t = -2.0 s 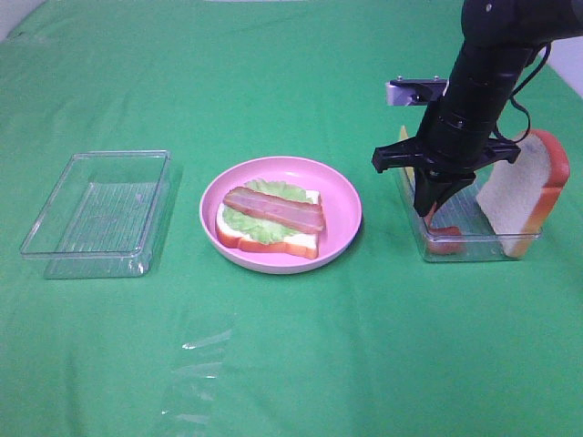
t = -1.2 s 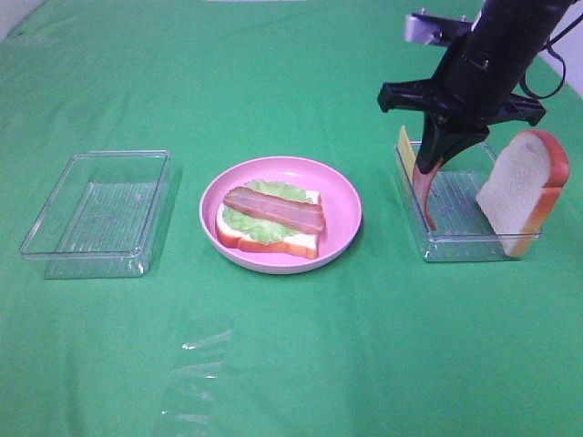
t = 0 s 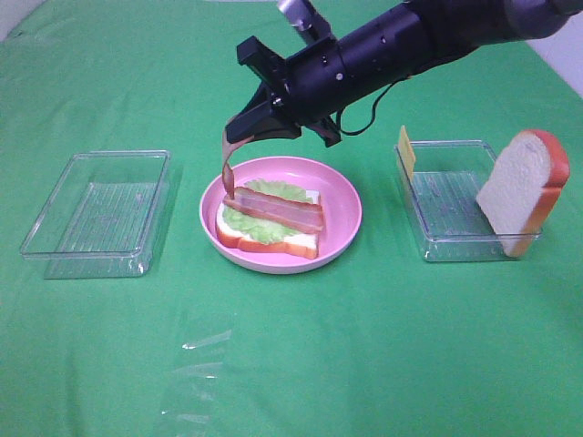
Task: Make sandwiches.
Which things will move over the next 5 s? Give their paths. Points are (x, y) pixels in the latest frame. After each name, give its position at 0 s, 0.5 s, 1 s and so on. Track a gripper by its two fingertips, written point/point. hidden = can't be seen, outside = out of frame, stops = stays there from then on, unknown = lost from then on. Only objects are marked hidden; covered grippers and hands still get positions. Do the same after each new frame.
bacon strip: (228, 162) (218, 185) (240, 205) (258, 213) (263, 215) stops
black robot gripper: (227, 139)/(230, 143) (228, 172)/(231, 175) (270, 199)/(274, 201) (281, 200)/(297, 199) (278, 177)/(327, 176) (306, 139)/(381, 137) (351, 126)/(429, 123) (364, 146)/(438, 149) (375, 158)/(434, 163) (385, 162)/(425, 165) (394, 163)/(418, 164)

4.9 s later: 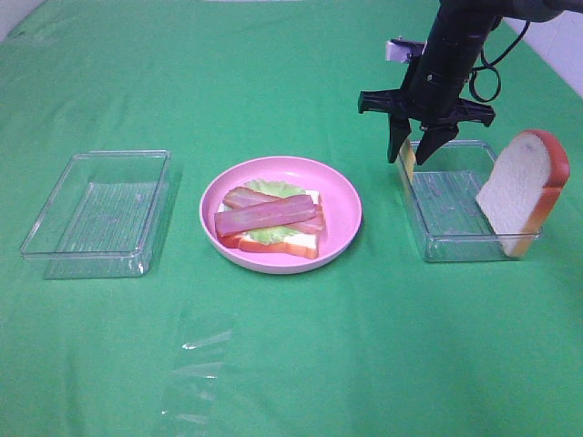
yellow cheese slice: (406, 161) (408, 162) (404, 156) (380, 132) (329, 126) (261, 153) (250, 185) (260, 203) (265, 209) stops
black robot gripper: (392, 163)/(420, 165) (401, 163)/(414, 163) (398, 157)/(404, 156) (378, 128)/(383, 129) (326, 120)/(330, 122) (256, 149)/(260, 153) (250, 179)/(254, 183) (262, 188)/(280, 196) (295, 160)/(344, 171) (378, 102)/(457, 103) (454, 86)/(542, 82)

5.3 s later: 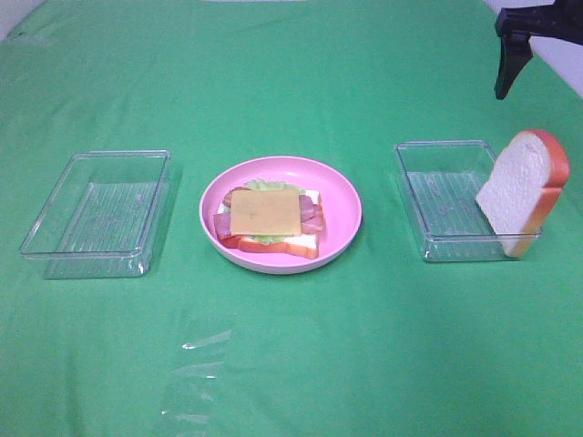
white bread slice: (523, 190) (523, 190) (523, 190) (523, 190) (522, 191) (519, 191) (518, 178) (486, 148) (409, 133) (295, 150) (250, 170)
black robot gripper: (500, 99)/(581, 96) (491, 143)/(577, 150) (488, 170)/(572, 176) (498, 180)/(566, 178) (511, 182)/(557, 178) (511, 182)/(548, 178) (510, 166)/(543, 162) (481, 133)/(510, 139) (408, 116)/(434, 133) (298, 132)/(321, 153) (253, 153)/(275, 173)

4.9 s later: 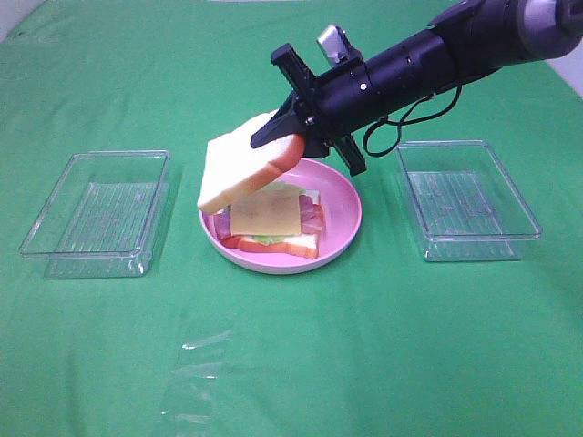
white bread slice: (250, 161) (253, 193) (254, 194) (261, 187) (270, 195) (274, 202) stops
black robot gripper: (252, 145)/(273, 166) (257, 176)/(279, 194) (258, 178)/(280, 195) (260, 171)/(290, 190) (266, 170)/(330, 192) (342, 160)/(416, 169) (434, 148)/(518, 146) (510, 180)/(568, 184) (562, 229)/(581, 232) outside outside

